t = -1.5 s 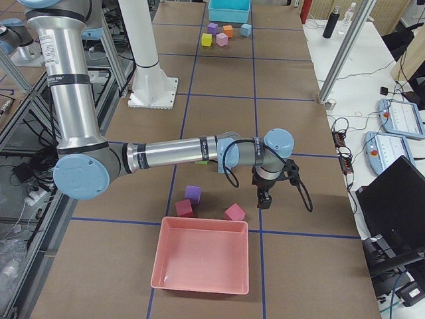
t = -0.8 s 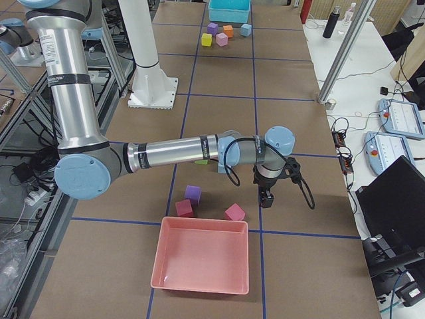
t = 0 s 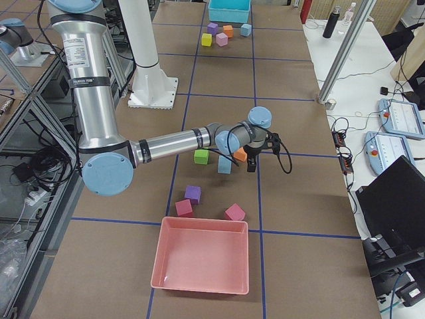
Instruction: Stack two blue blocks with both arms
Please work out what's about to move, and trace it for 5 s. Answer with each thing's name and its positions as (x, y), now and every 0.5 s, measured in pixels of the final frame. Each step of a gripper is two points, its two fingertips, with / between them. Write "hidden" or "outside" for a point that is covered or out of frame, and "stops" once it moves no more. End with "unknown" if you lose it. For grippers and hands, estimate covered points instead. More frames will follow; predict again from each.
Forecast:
light blue block: (224, 165) (224, 165) (224, 165) (224, 165) (224, 165) (224, 165) (228, 158) (231, 143) (233, 121) (236, 99) (233, 90)
right gripper: (251, 172)/(252, 165) (241, 171)/(242, 164) (231, 169)/(232, 162) (226, 169)/(227, 161) (225, 170)/(226, 161) (225, 170)/(226, 161) (227, 163)/(228, 155) (230, 148)/(232, 140) (232, 125)/(234, 118) (234, 102)/(237, 96) (231, 94)/(234, 88)

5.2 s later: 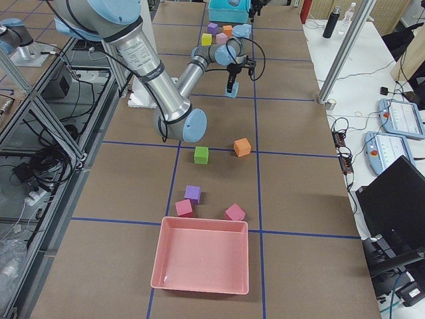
right gripper: (229, 93)/(232, 87) (229, 94)/(232, 88) (229, 95)/(232, 89) (228, 97)/(232, 91) (228, 98)/(231, 92) (228, 99)/(231, 93) (228, 99)/(231, 93) (230, 96)/(233, 89) (237, 94)/(240, 87) (248, 107)/(252, 101) (260, 134)/(264, 129)
left gripper: (252, 22)/(251, 19) (250, 24)/(250, 21) (248, 27)/(248, 22) (247, 29)/(247, 24) (246, 30)/(246, 26) (245, 32)/(246, 27) (244, 33)/(246, 28) (243, 34)/(246, 28) (243, 34)/(246, 29) (246, 34)/(249, 28) (252, 33)/(254, 28)

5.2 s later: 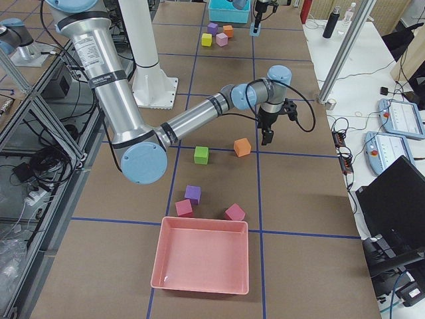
light blue block: (255, 29) (242, 50) (233, 68) (230, 79) (231, 84) (232, 88) stops
right gripper: (264, 145)/(269, 141) (273, 179)/(281, 177) (274, 205)/(283, 202) (274, 217)/(282, 214) (272, 219)/(281, 216) (272, 220)/(281, 217) (272, 220)/(282, 217) (273, 220)/(282, 217) (272, 218)/(281, 215) (272, 216)/(280, 213) (271, 213)/(279, 211)
left gripper: (255, 33)/(256, 27) (243, 54)/(242, 48) (235, 72)/(234, 66) (232, 83)/(230, 76) (232, 88)/(231, 81) (235, 87)/(234, 80) (241, 73)/(241, 67) (247, 59)/(247, 54) outside outside outside

